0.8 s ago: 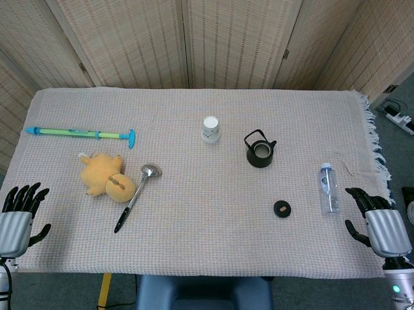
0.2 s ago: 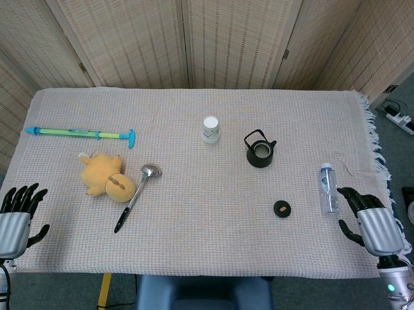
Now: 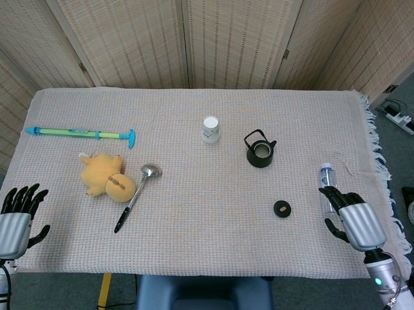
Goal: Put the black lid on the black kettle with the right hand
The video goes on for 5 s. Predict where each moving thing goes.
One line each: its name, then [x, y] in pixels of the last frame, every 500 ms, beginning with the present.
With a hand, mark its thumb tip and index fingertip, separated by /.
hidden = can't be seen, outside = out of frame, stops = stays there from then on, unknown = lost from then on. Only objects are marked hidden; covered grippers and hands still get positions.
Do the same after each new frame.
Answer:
black round lid: [282, 209] [282, 209] [282, 209] [282, 209] [282, 209] [281, 207] [278, 180] [266, 156] [260, 149] stops
left robot hand: [49, 226]/[47, 191] [45, 230]/[43, 195] [46, 232]/[45, 197] [47, 234]/[46, 198] [46, 234]/[45, 198] [45, 233]/[44, 198] [46, 232]/[44, 197] [43, 233]/[42, 197] [40, 233]/[38, 198] stops
right robot hand: [327, 220]/[320, 189] [295, 219]/[280, 192] [291, 220]/[275, 194] [287, 219]/[272, 196] [284, 217]/[272, 199] [283, 215]/[272, 198] [280, 189]/[271, 171] [268, 164]/[261, 148] [261, 156]/[254, 139] [260, 156]/[253, 136] [266, 160]/[255, 140]

